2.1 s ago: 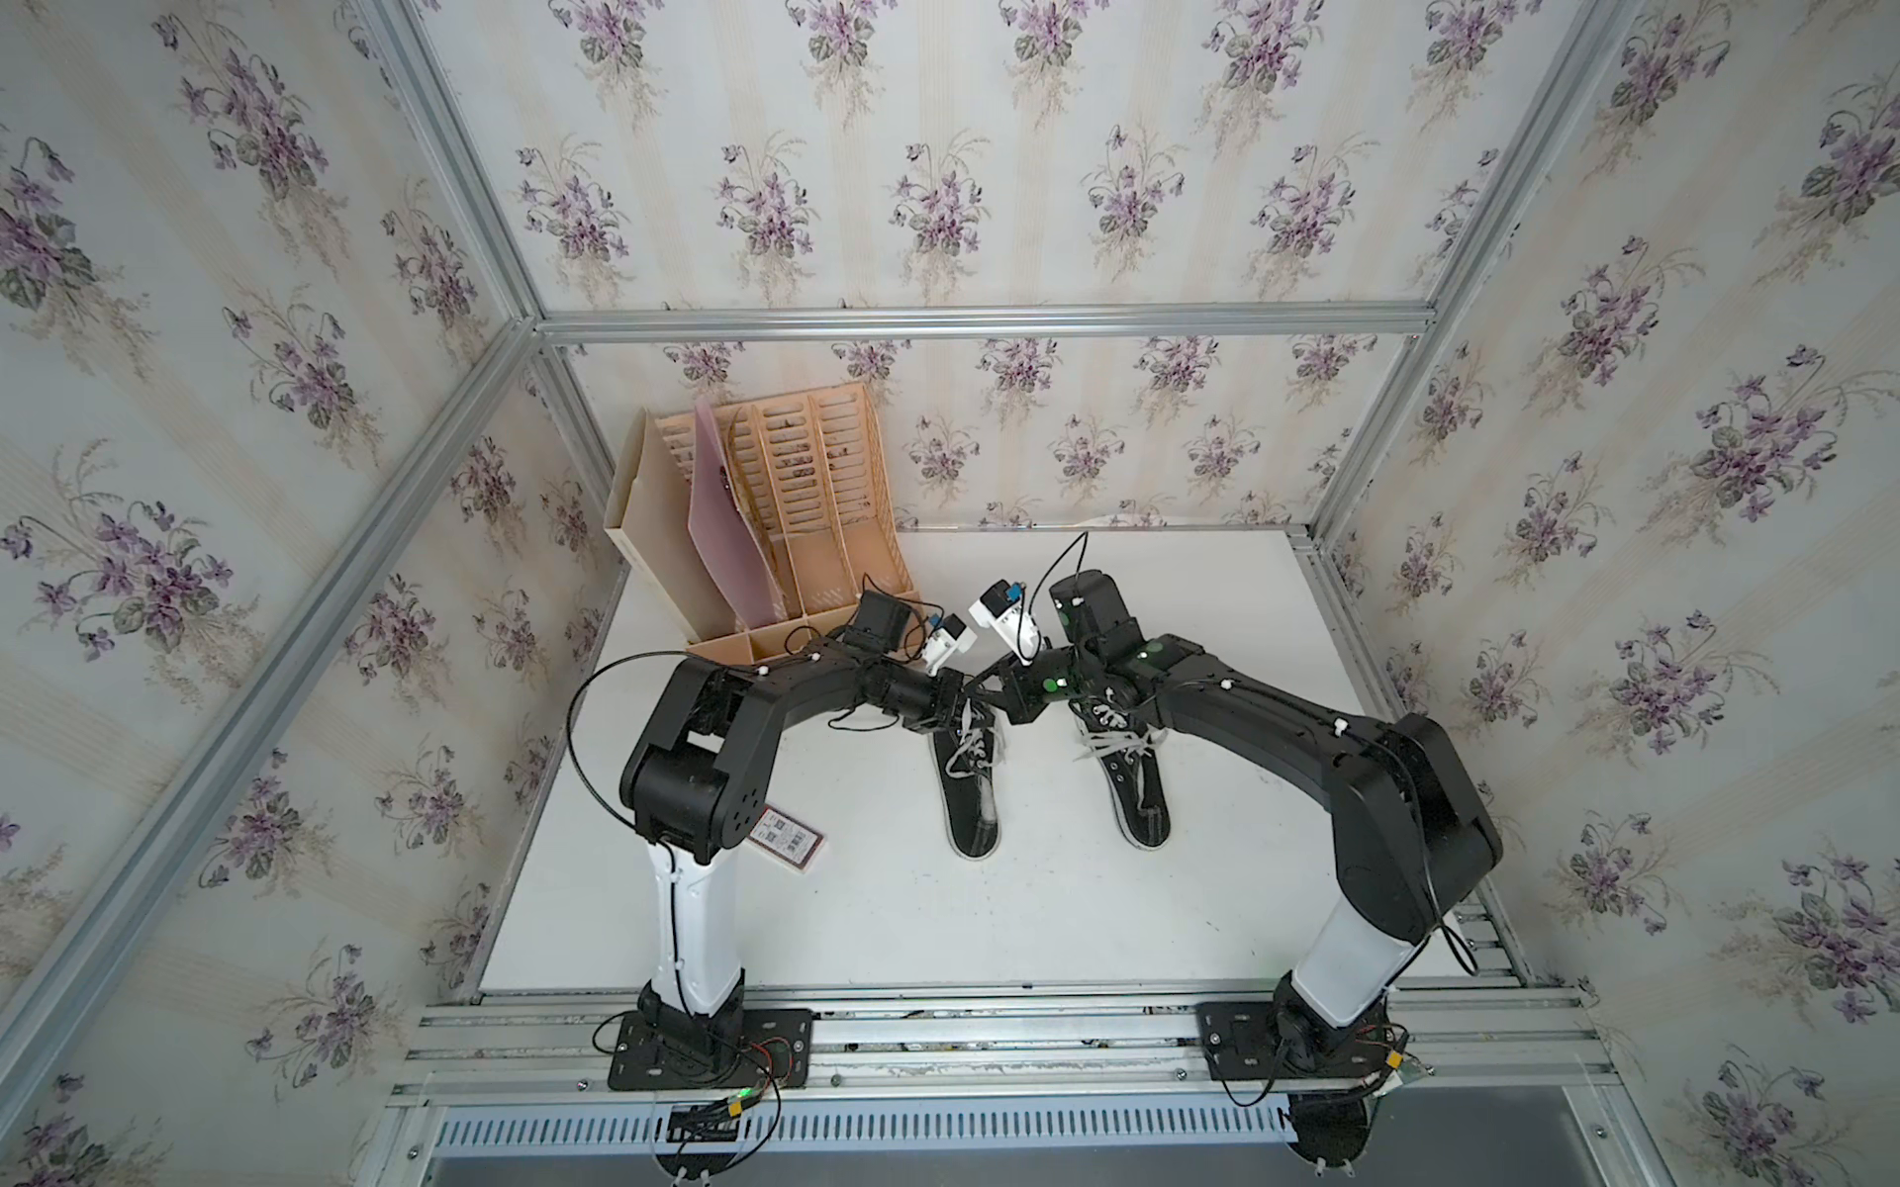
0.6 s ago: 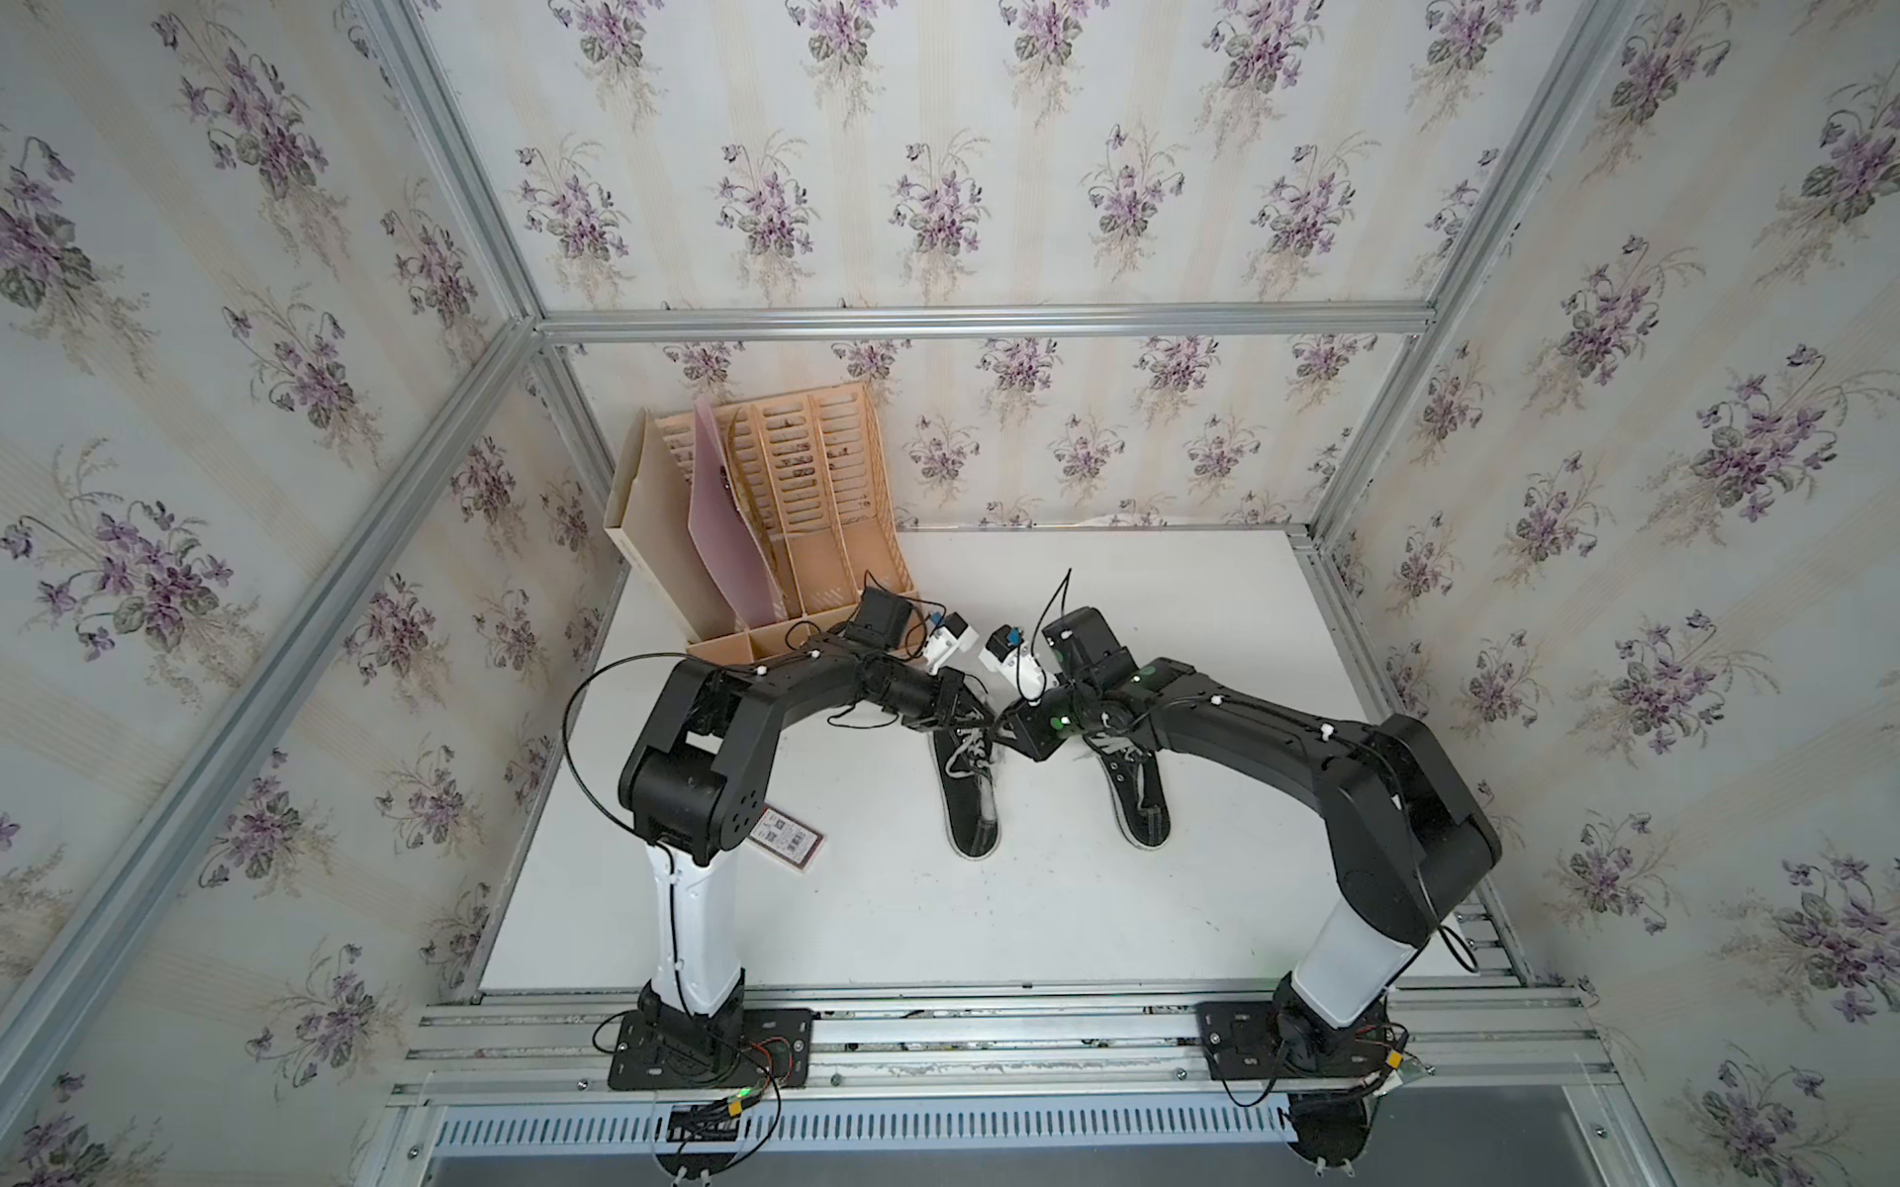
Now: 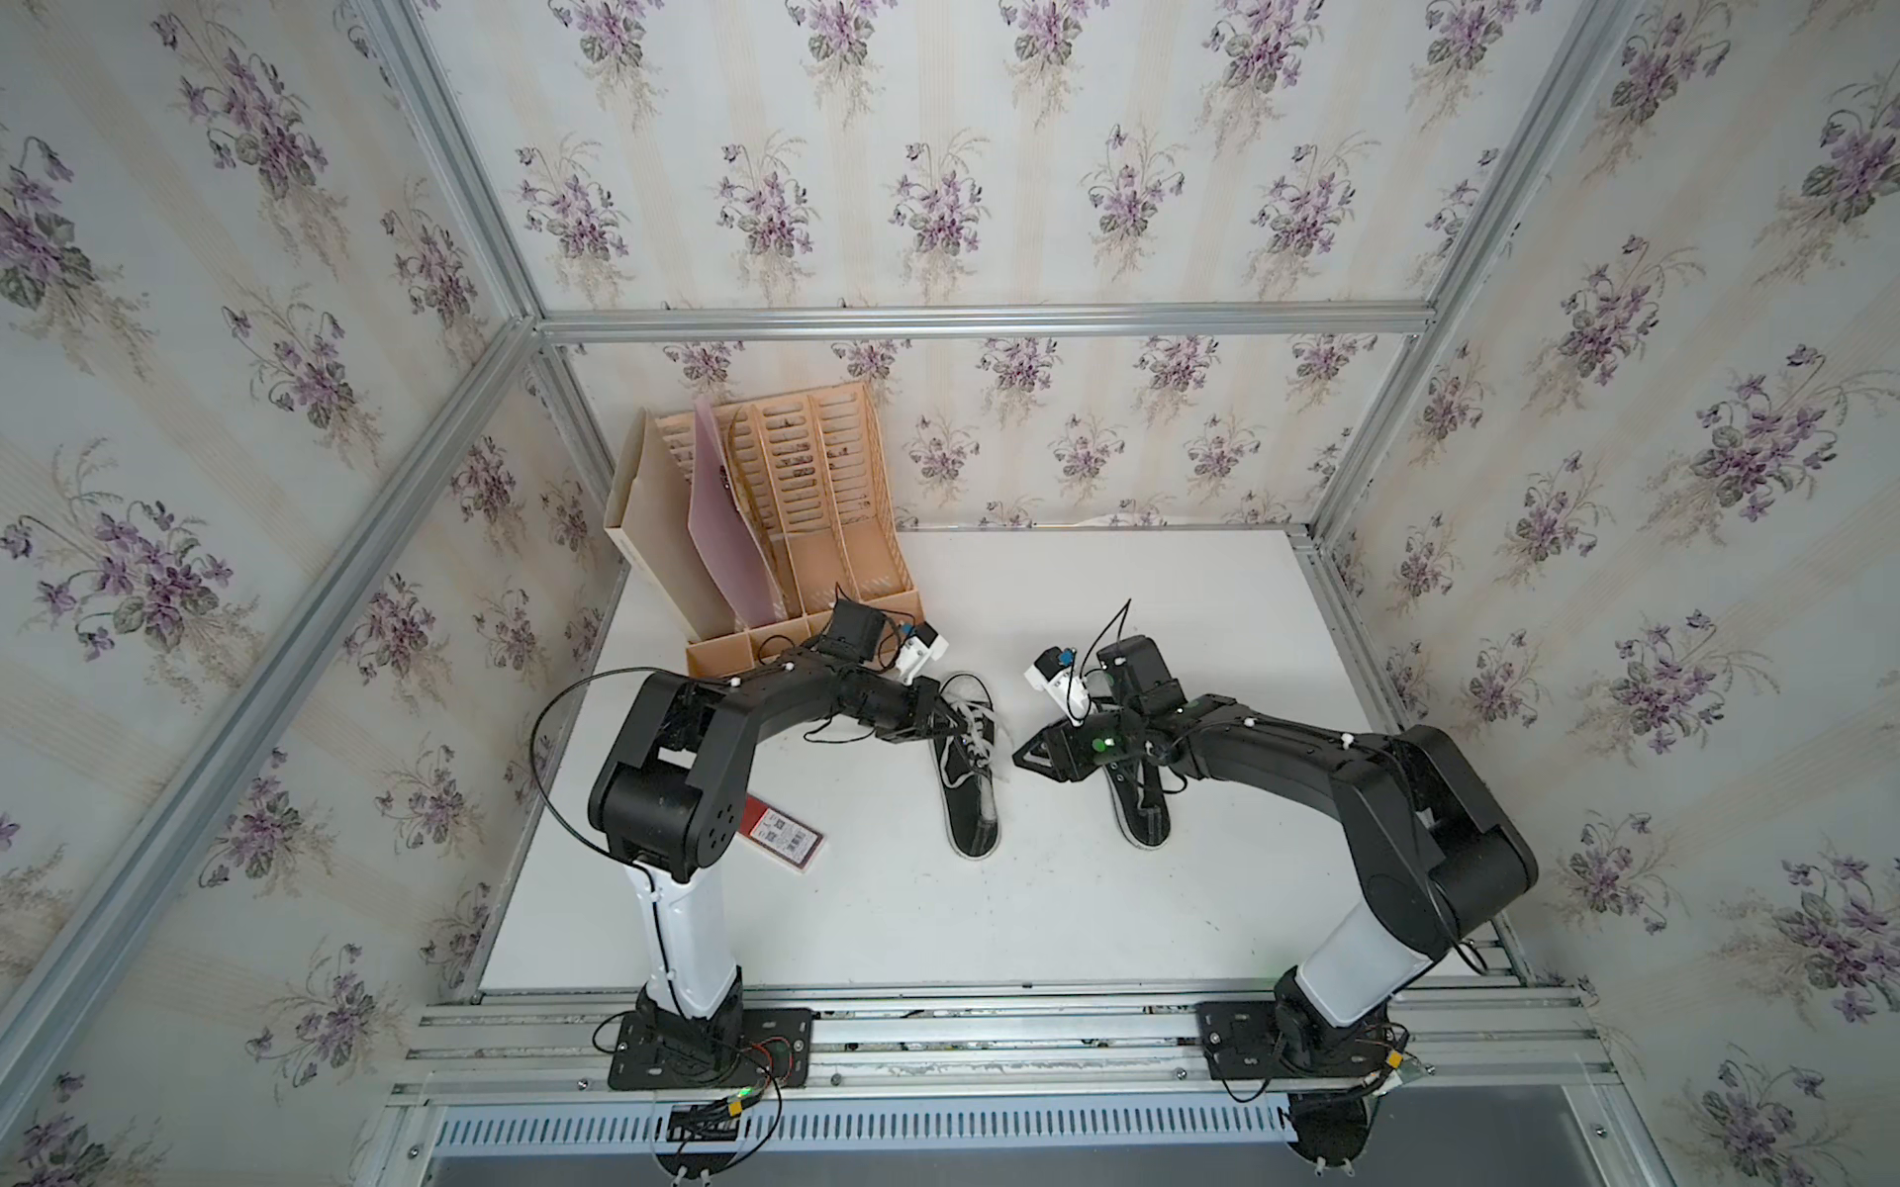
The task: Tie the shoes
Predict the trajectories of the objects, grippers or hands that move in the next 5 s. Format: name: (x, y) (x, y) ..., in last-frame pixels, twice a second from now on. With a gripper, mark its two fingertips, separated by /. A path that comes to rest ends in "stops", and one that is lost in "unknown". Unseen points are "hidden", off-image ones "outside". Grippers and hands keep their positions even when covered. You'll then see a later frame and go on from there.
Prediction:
robot's left gripper: (964, 729)/(965, 729) (963, 729)/(964, 729) (963, 727)/(964, 727) (907, 738)/(933, 732) (933, 696)/(956, 698) (957, 708)/(977, 714) (956, 710)/(975, 718) (963, 713)/(970, 716) (953, 699)/(954, 700) (885, 732)/(885, 732) (841, 761)/(841, 761)
robot's right gripper: (1015, 759)/(1030, 750) (996, 766)/(1008, 758) (988, 775)/(988, 774) (1012, 780)/(1013, 779) (1012, 771)/(1014, 770) (1013, 768)/(1014, 768) (1012, 766)/(1014, 766) (1013, 762)/(1014, 761) (1039, 730)/(1040, 729) (1100, 708)/(1101, 708) (1149, 727)/(1151, 727)

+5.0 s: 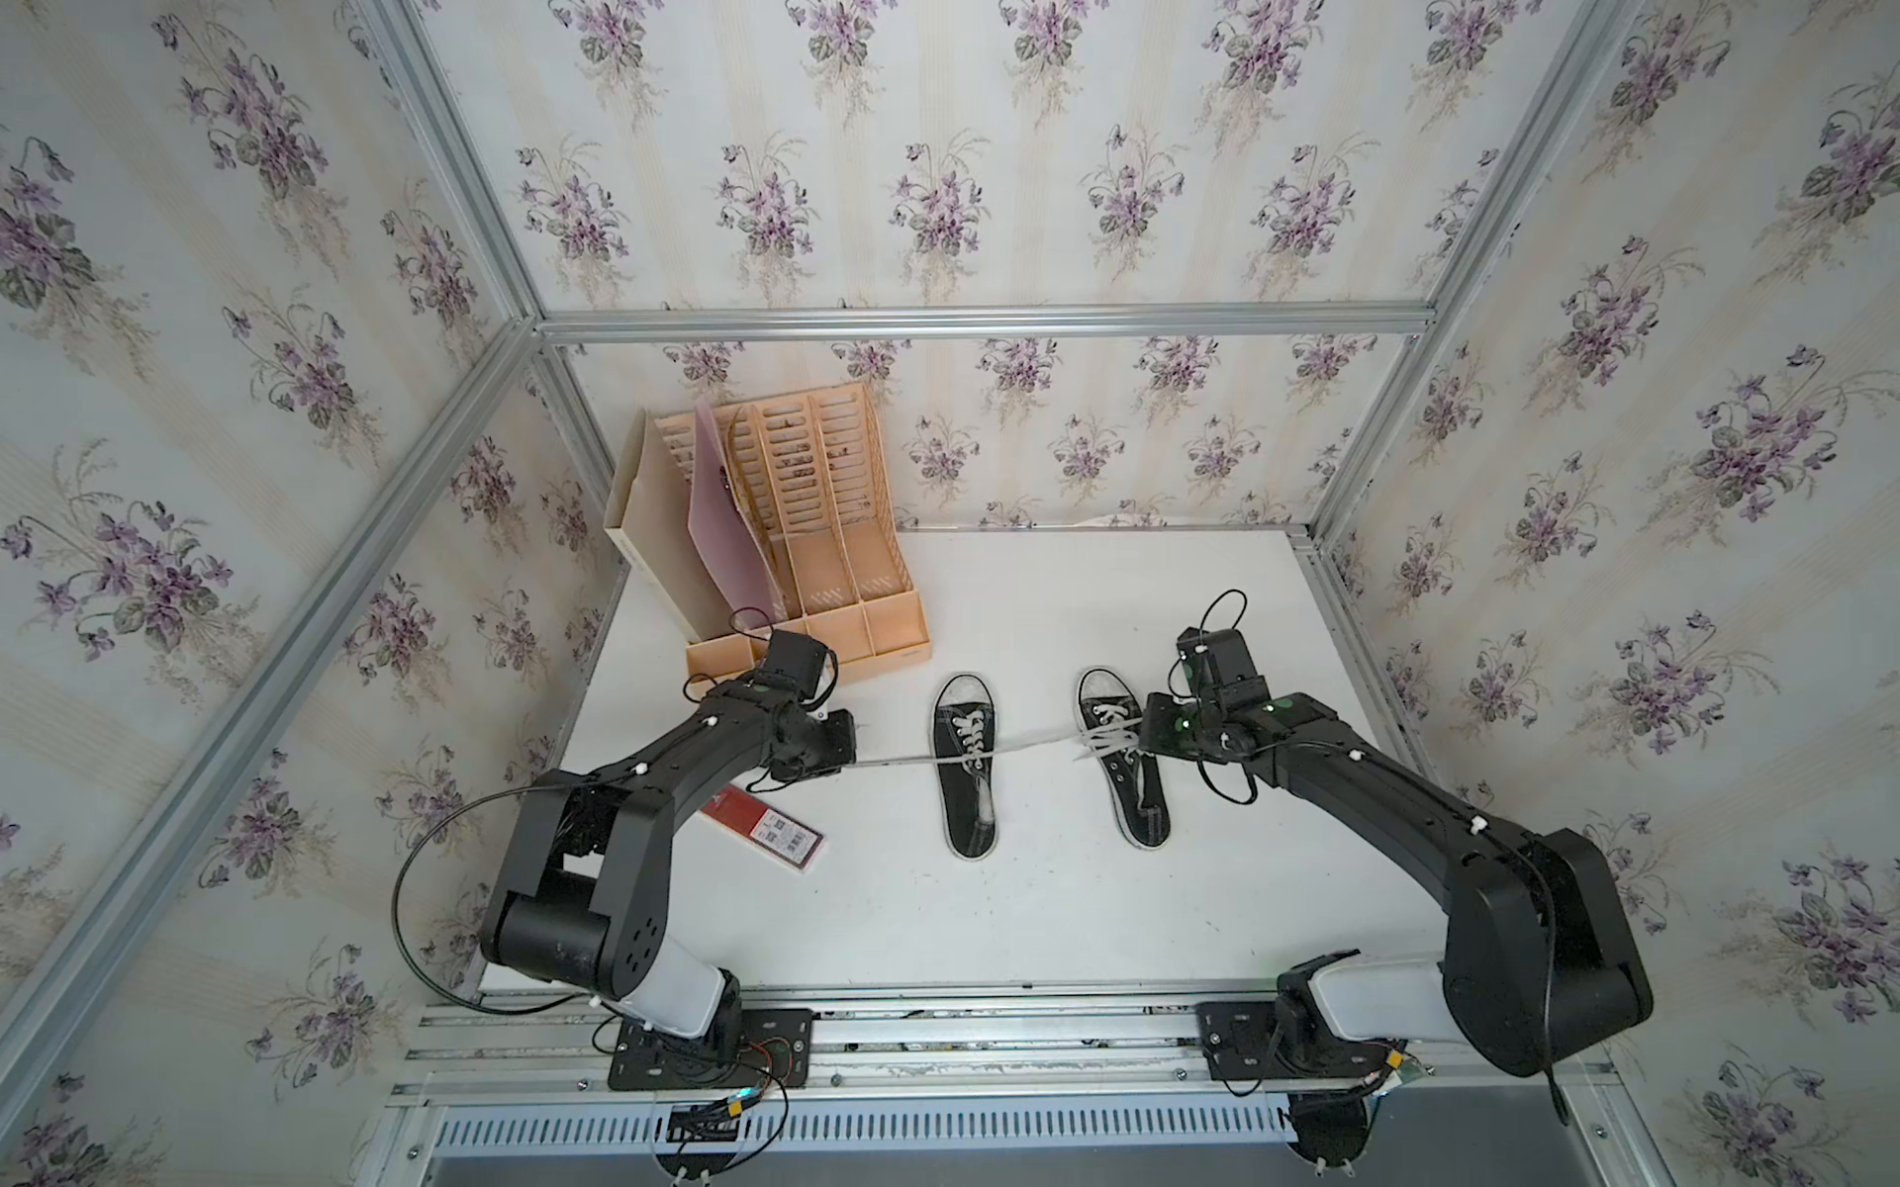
robot's left gripper: (841, 761)/(841, 761) (838, 765)/(838, 765) (854, 712)/(854, 712) (876, 676)/(876, 676) (879, 687)/(879, 686) (869, 688)/(870, 688) (858, 697)/(870, 692) (867, 711)/(896, 701) (951, 741)/(976, 728) (952, 752)/(975, 740) (973, 740)/(983, 734)
robot's right gripper: (1149, 727)/(1151, 727) (1170, 734)/(1172, 734) (1115, 719)/(1117, 719) (1061, 795)/(1096, 793) (949, 729)/(971, 709) (940, 761)/(957, 740) (957, 746)/(958, 745) (965, 751)/(966, 749) stops

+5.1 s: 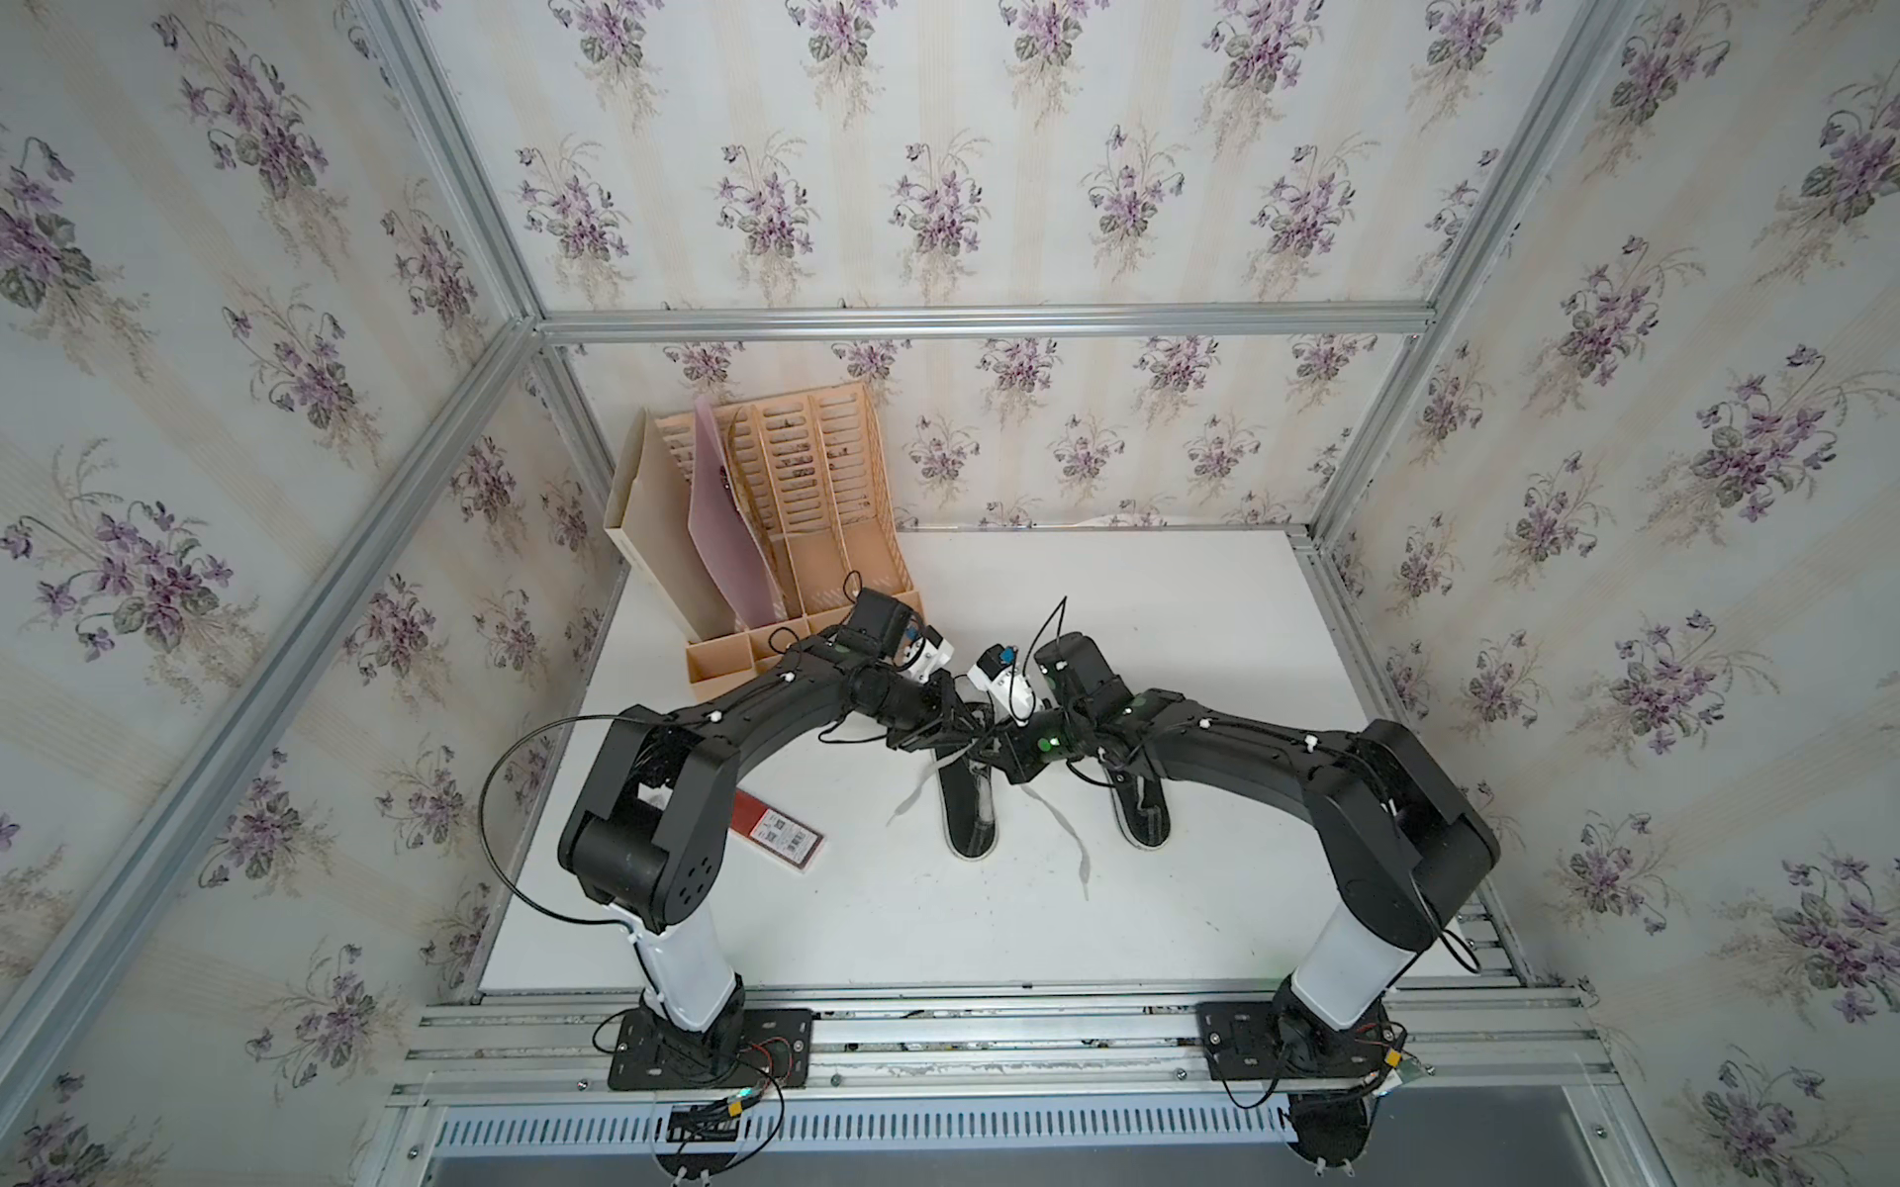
white shoelace: (983, 775) (983, 775) (983, 775) (974, 757) (959, 736) stops
robot's left gripper: (976, 738)/(982, 734) (966, 738)/(967, 738) (956, 740)/(956, 740) (940, 748)/(941, 748) (933, 758)/(934, 758) (933, 758)/(933, 758) (940, 738)/(940, 738) (952, 721)/(952, 721) (953, 722)/(954, 722) (951, 720)/(953, 719) (915, 698)/(940, 691)
robot's right gripper: (971, 753)/(974, 752) (1031, 783)/(1053, 775) (1070, 857)/(1096, 852) (1071, 780)/(1073, 780) (981, 633)/(983, 632) (930, 632)/(957, 612) (955, 592)/(989, 570) (966, 730)/(988, 709) (940, 740)/(959, 722) (945, 737)/(946, 736) (954, 738)/(955, 737)

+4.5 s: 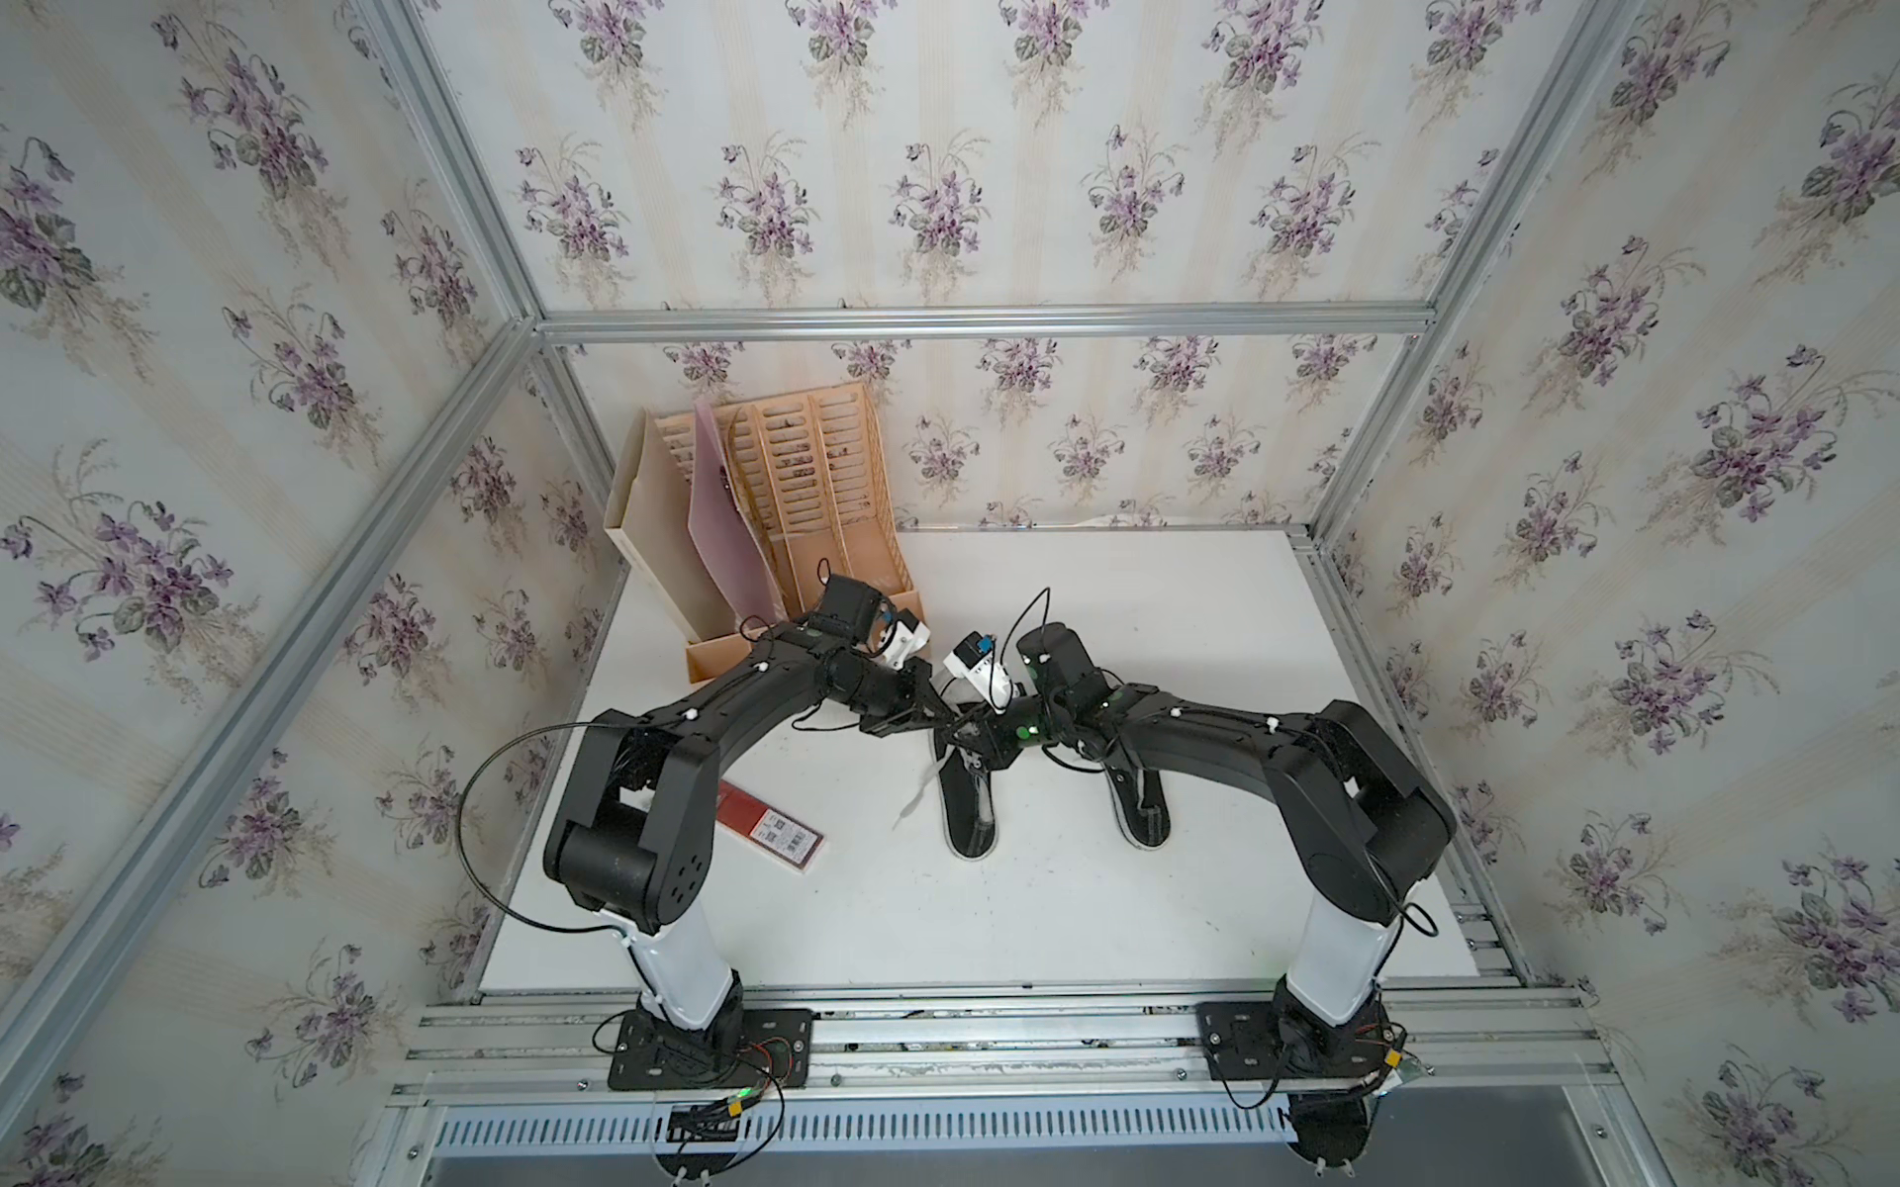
robot's left gripper: (951, 720)/(953, 719) (915, 698)/(940, 691) (921, 695)/(947, 687) (934, 703)/(954, 695) (944, 687)/(945, 687) (931, 708)/(932, 708) (937, 751)/(938, 751) (925, 778)/(953, 777) (884, 789)/(914, 790) (889, 761)/(914, 762) (894, 767)/(912, 768)
robot's right gripper: (945, 737)/(946, 736) (954, 738)/(955, 737) (956, 740)/(958, 739) (956, 738)/(957, 737) (966, 731)/(967, 730) (978, 732)/(979, 732) stops

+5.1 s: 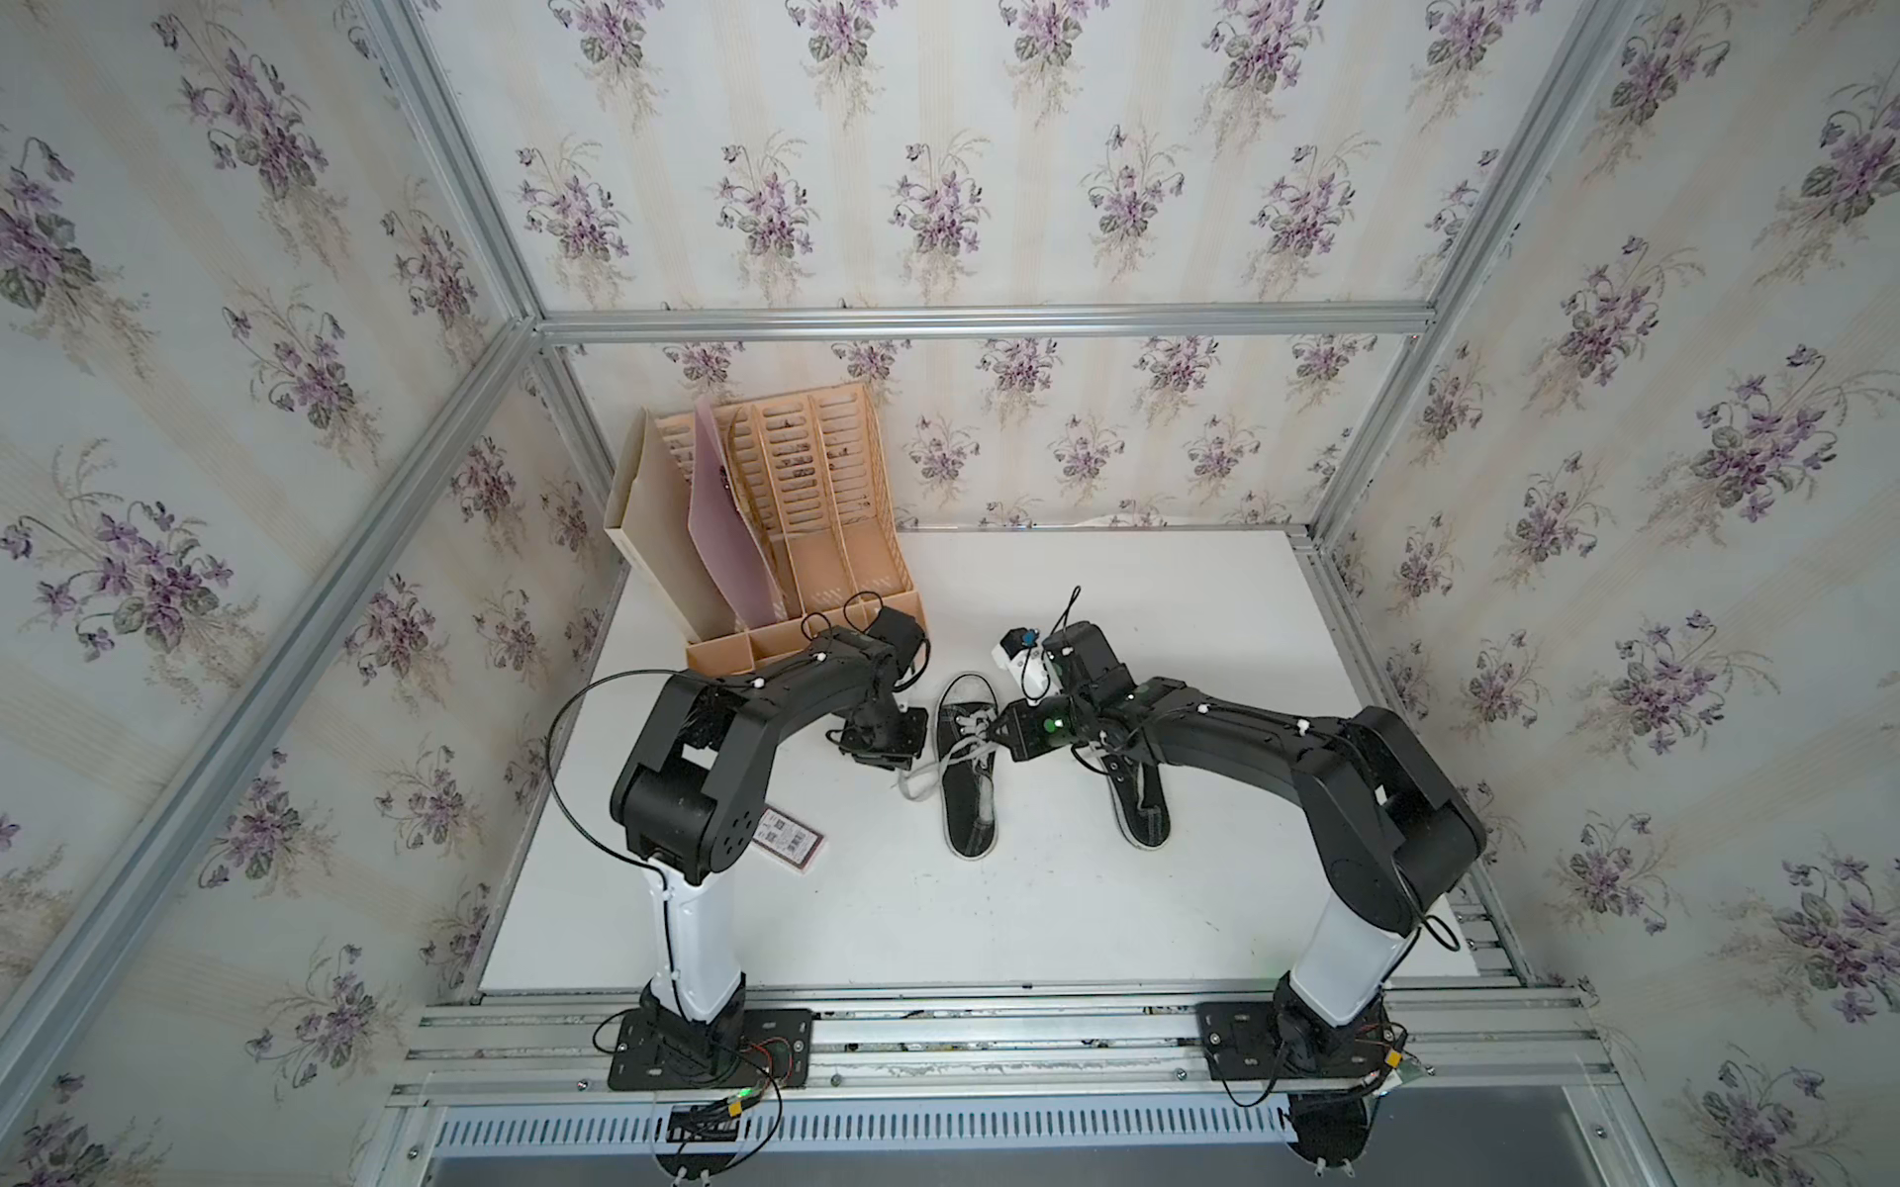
robot's left gripper: (896, 769)/(910, 769) (891, 746)/(891, 746) (952, 771)/(954, 772) (1039, 816)/(1046, 822) (1030, 795)/(1053, 821) (1061, 795)/(1082, 830) (1010, 759)/(1036, 788) (958, 713)/(987, 716) (964, 718)/(985, 715) stops

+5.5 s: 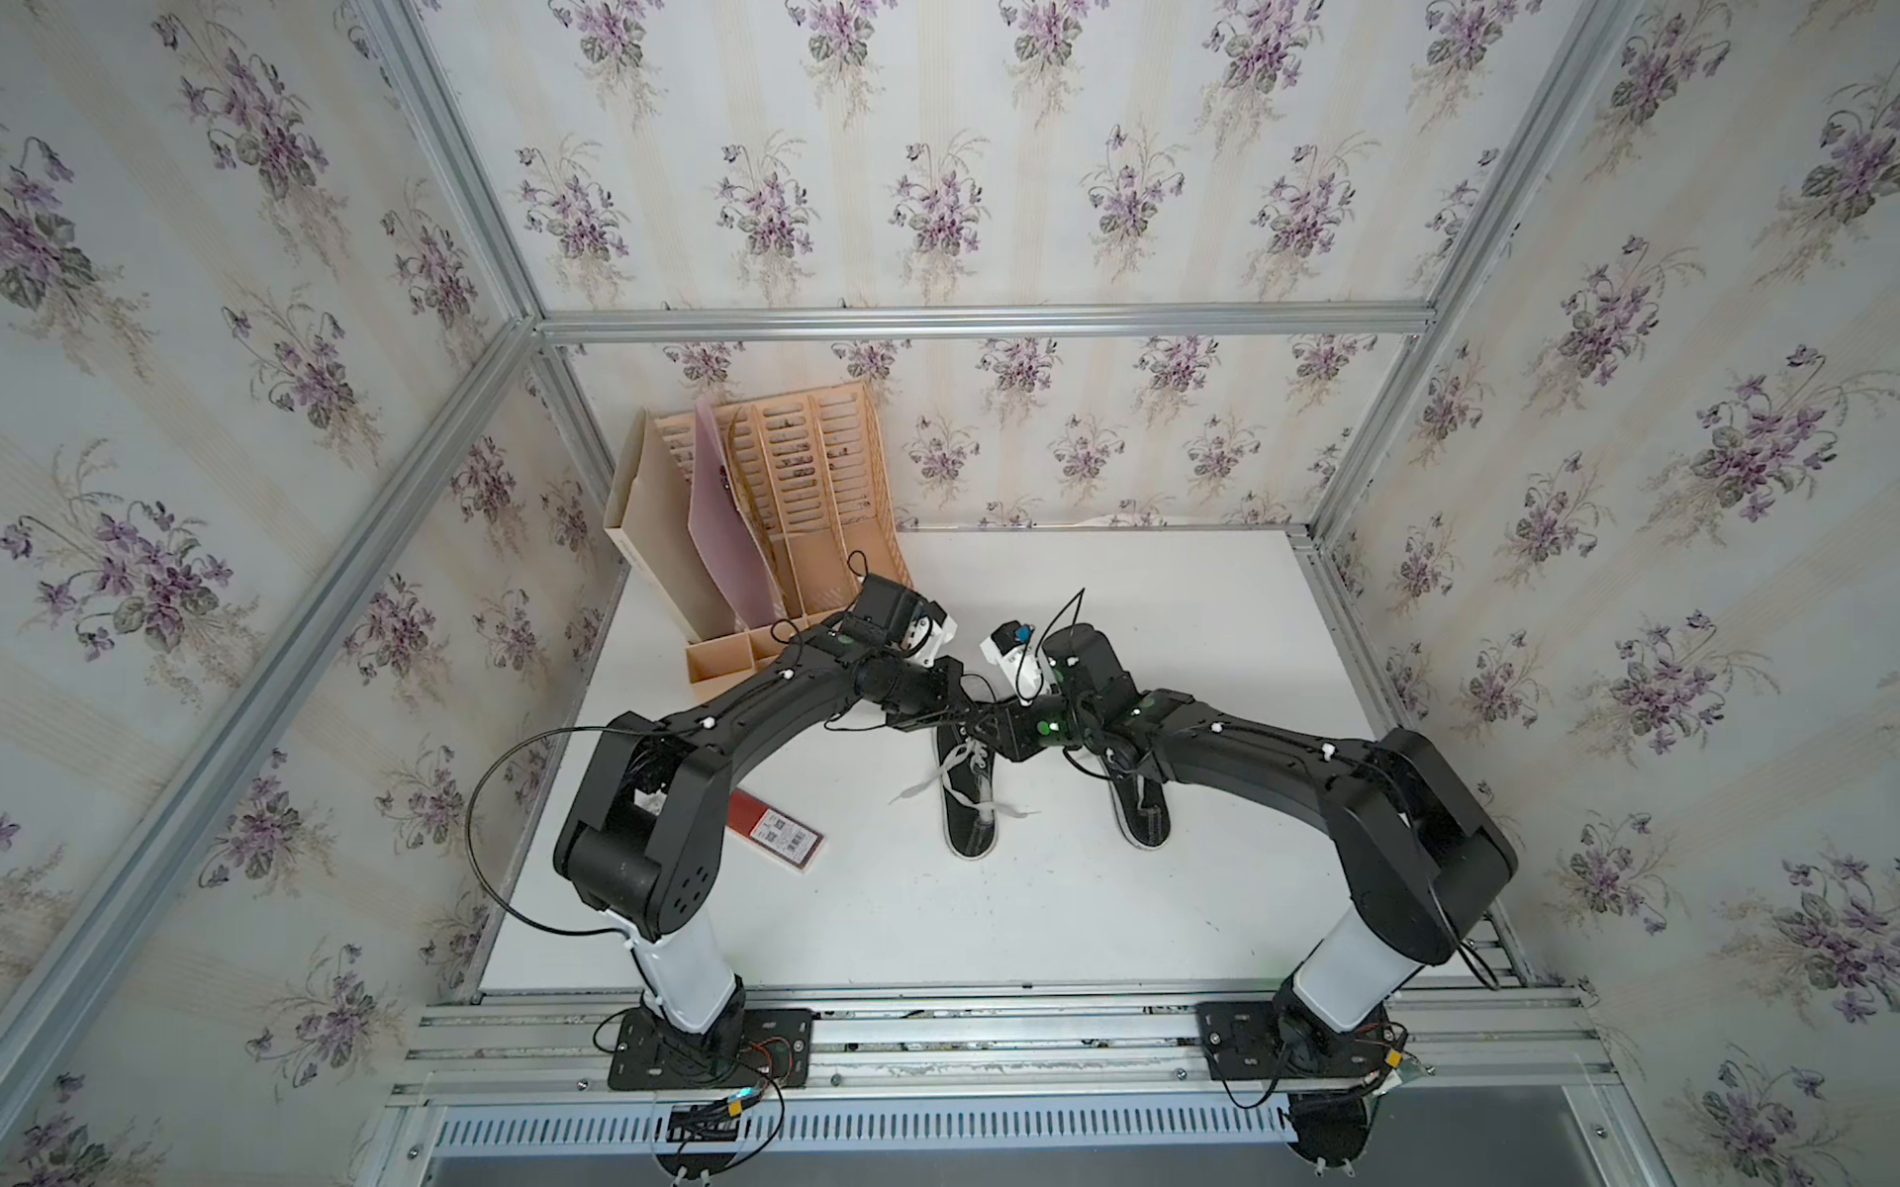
robot's left gripper: (975, 715)/(975, 715) (949, 721)/(949, 721) (935, 735)/(936, 735) (937, 736)/(937, 736) (942, 732)/(942, 732) (942, 735)/(943, 734) (942, 727)/(943, 727) (944, 721)/(944, 721) (977, 749)/(978, 749) (990, 793)/(991, 793) (983, 798)/(1001, 805)
robot's right gripper: (967, 728)/(979, 722) (954, 784)/(970, 770) (941, 787)/(952, 772) (956, 802)/(966, 785) (955, 806)/(968, 787) (964, 817)/(974, 801) (960, 780)/(961, 778) (1001, 775)/(1003, 774) (1006, 778)/(1008, 778) (1002, 764)/(1004, 764) (1000, 761)/(1002, 760)

